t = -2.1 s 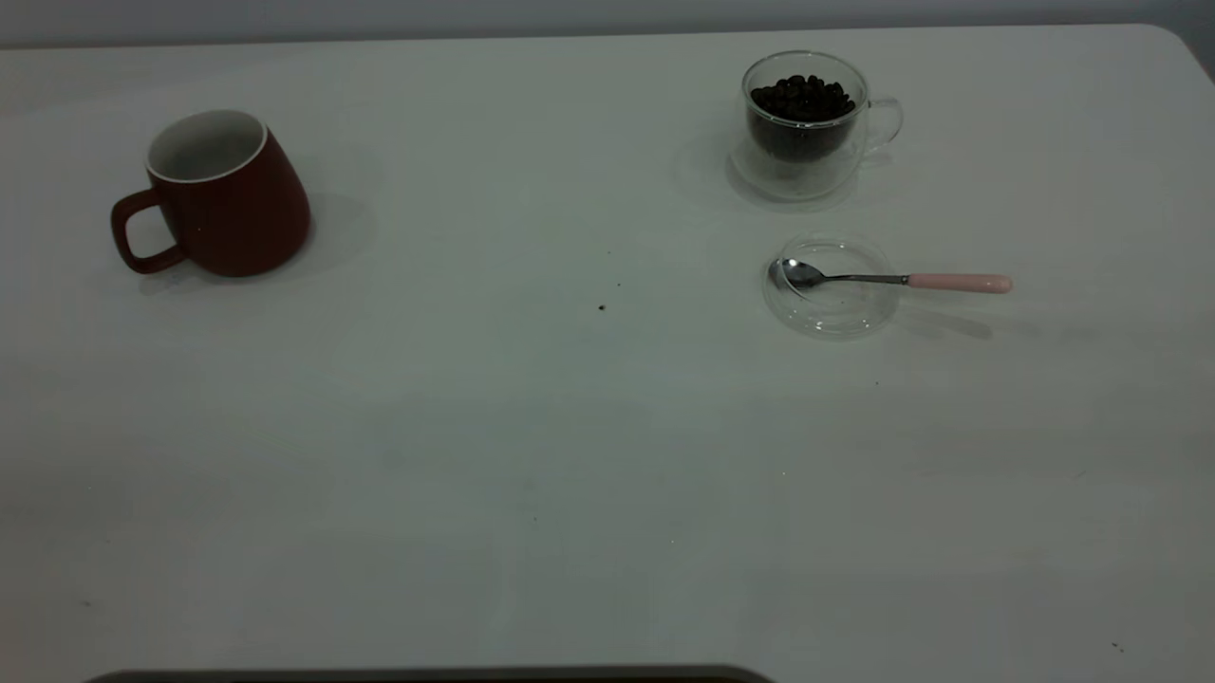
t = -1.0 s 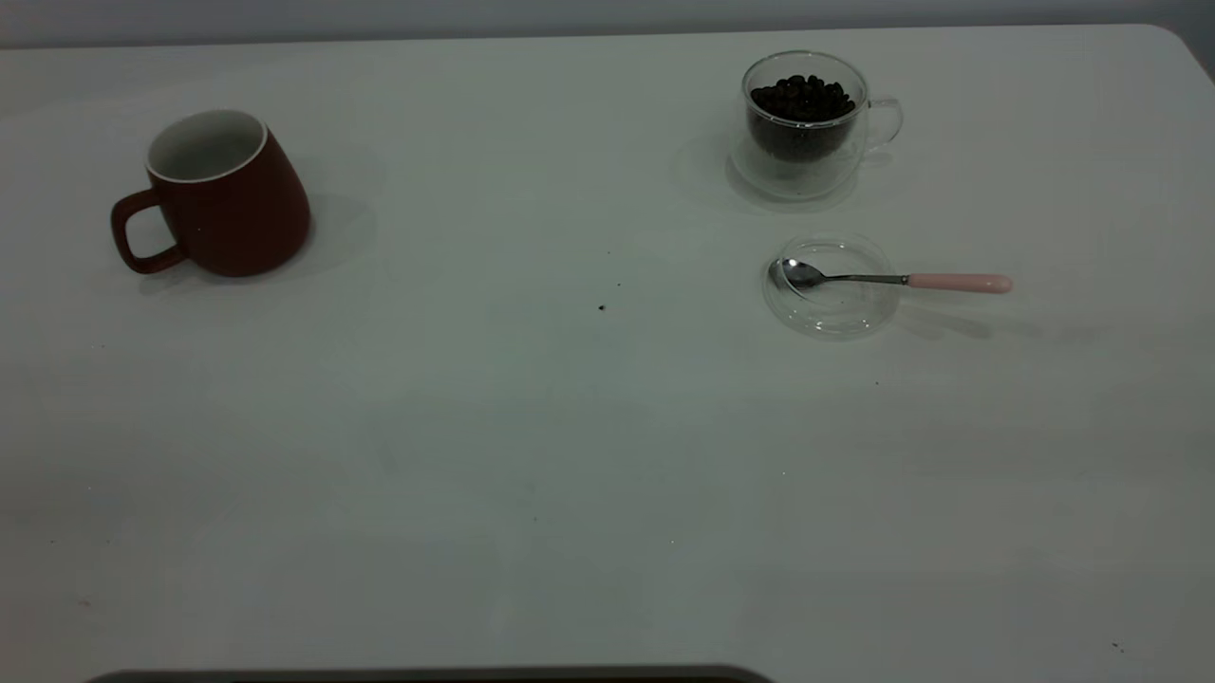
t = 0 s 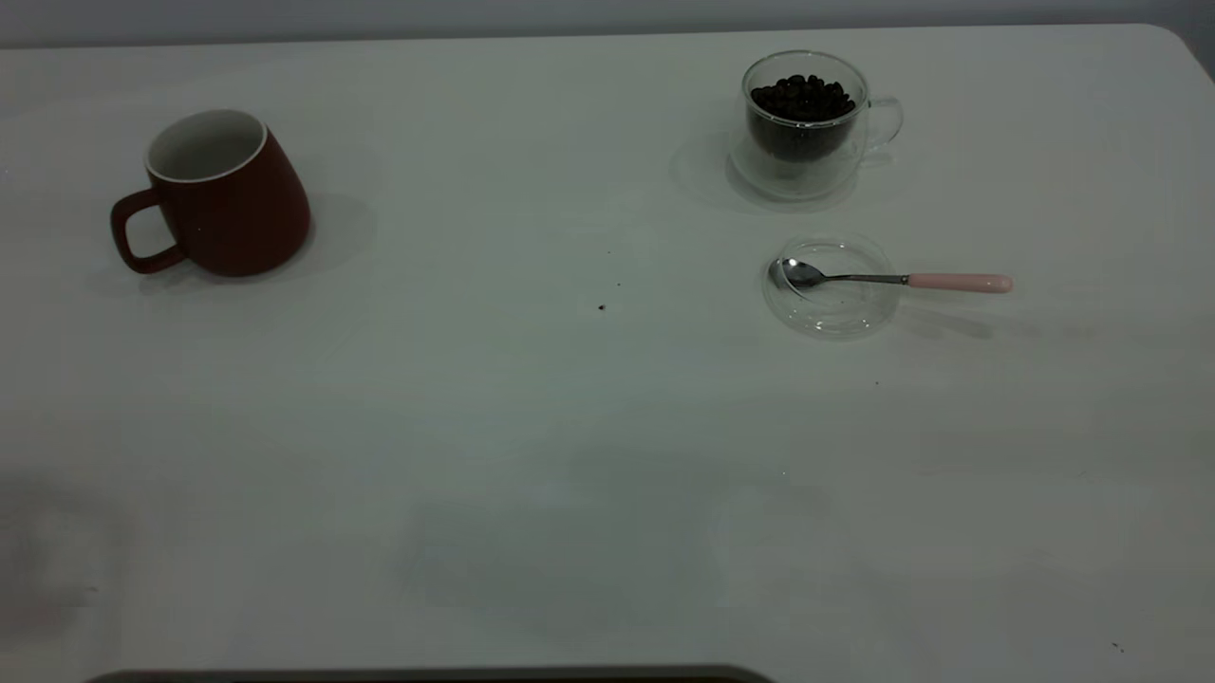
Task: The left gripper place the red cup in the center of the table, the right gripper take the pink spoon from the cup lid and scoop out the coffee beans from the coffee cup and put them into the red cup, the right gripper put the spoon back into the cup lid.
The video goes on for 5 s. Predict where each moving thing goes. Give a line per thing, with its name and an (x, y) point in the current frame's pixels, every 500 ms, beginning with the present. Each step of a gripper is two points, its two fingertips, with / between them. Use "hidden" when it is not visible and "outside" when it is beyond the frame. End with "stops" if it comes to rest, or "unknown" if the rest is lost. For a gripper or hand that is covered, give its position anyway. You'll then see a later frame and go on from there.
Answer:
red mug: (220, 193) (220, 193) (220, 193) (222, 191) (307, 188) (443, 191) (476, 195) (506, 199) (526, 201) stops
robot's left gripper: outside outside (36, 16)/(69, 59) (123, 107)/(122, 157) (201, 109)/(195, 160) (372, 126)/(368, 178) (456, 133)/(453, 187) outside/(286, 13) outside outside outside

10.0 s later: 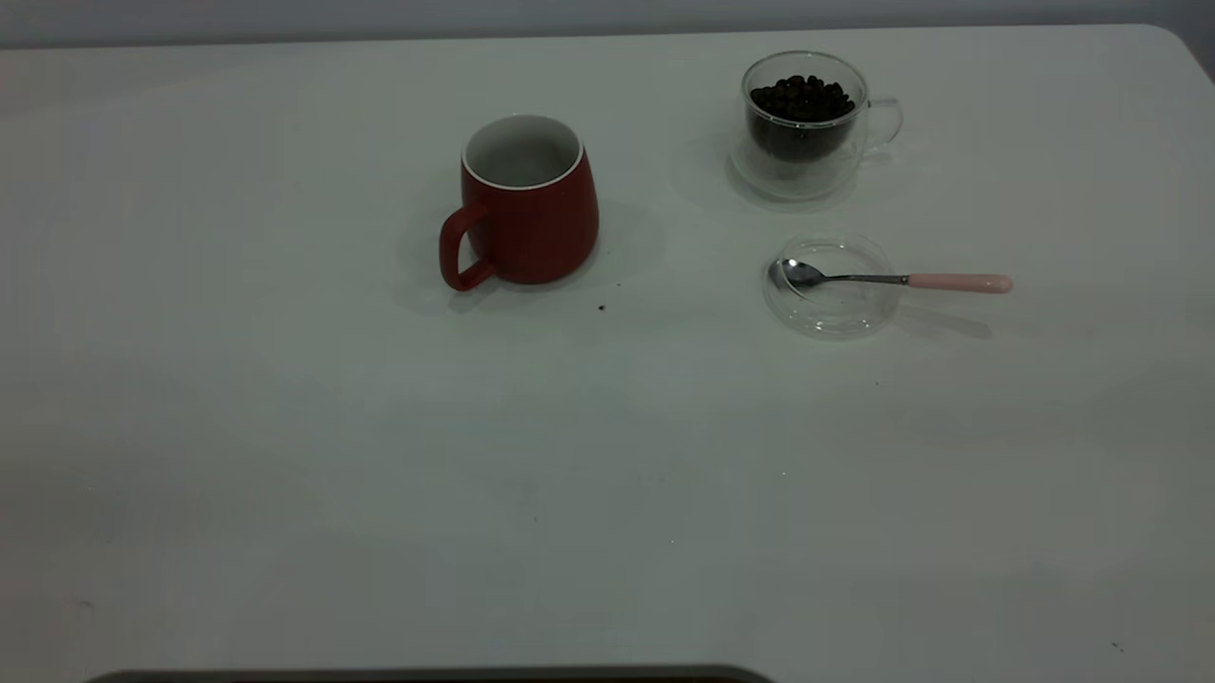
pink-handled spoon: (890, 279) (890, 279) (890, 279) (890, 279) (890, 279) (890, 279) (890, 279) (890, 279) (882, 272) (878, 276) (912, 176)
robot's right gripper: outside outside outside (1043, 188)/(1132, 267) (963, 229)/(1028, 306) (974, 260)/(1027, 332) (954, 247)/(997, 314) (941, 245)/(976, 306) (945, 251)/(965, 287) (947, 275)/(953, 285) (993, 182)/(1000, 193)

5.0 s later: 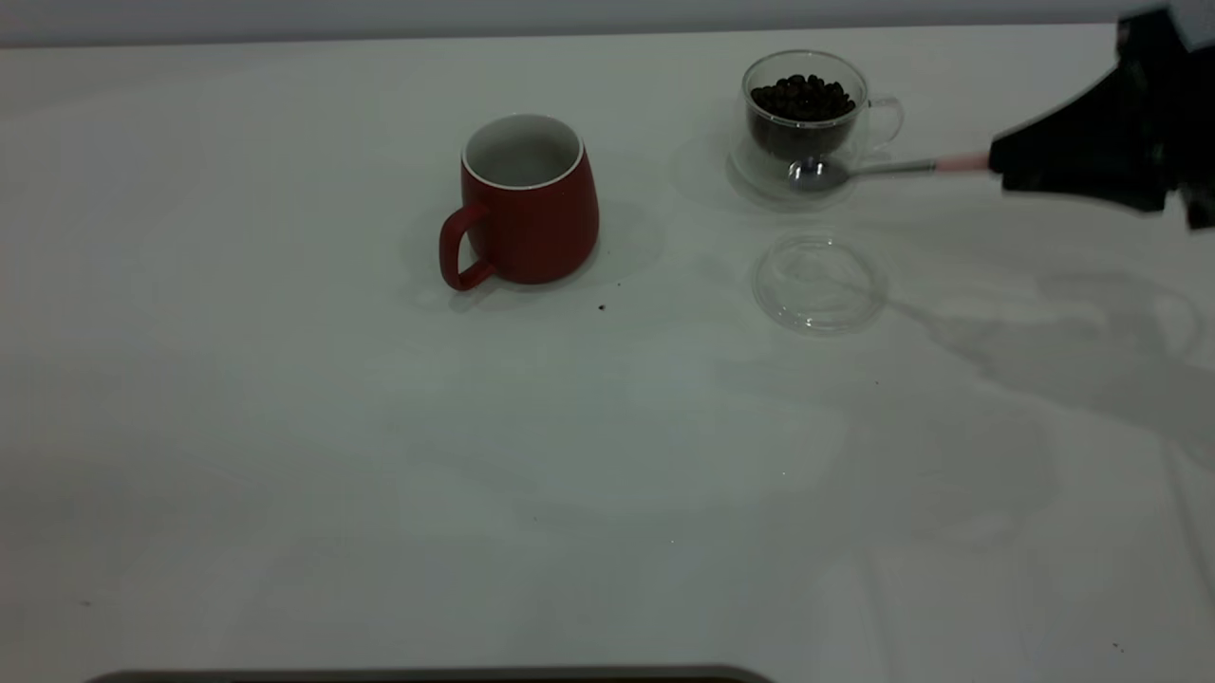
pink-handled spoon: (915, 167) (942, 40) (924, 39) (895, 70) (876, 91) (887, 83) (898, 57) (876, 44) (742, 57) (639, 84) (622, 90)
spoonful of coffee beans: (792, 101) (792, 101) (790, 102) (789, 103) (788, 102) (789, 93) (792, 64) (770, 48) (637, 64) (534, 97) (516, 108)
robot's right gripper: (998, 168)/(1004, 179) (1029, 5)/(1036, 15) (984, 35)/(992, 43) (946, 70)/(953, 78) (939, 74)/(946, 85) (970, 58)/(975, 72) (970, 48)/(972, 63) (967, 37)/(969, 52) (816, 47)/(819, 61) (704, 72)/(709, 86) (698, 81)/(703, 86)

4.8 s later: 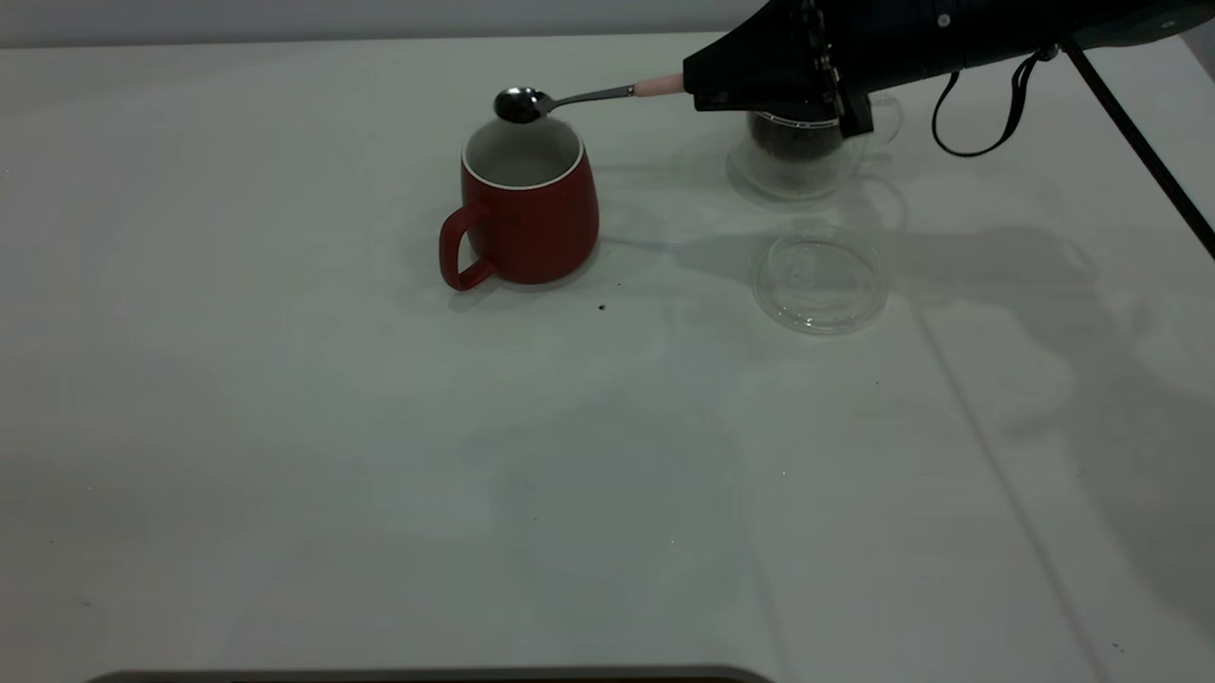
pink-handled spoon: (619, 91) (634, 86) (705, 95) (856, 191) (919, 250) (918, 268) (904, 274) (894, 278) (888, 281) stops
robot's right gripper: (694, 78)/(699, 90) (700, 82)/(704, 85) (794, 46)/(798, 56) (936, 171)/(939, 186) (997, 264)/(1002, 279) (985, 270)/(989, 284) (973, 269)/(977, 282) (959, 281)/(963, 293) (958, 276)/(967, 305) (952, 267)/(971, 327) (1113, 241)/(1149, 309)

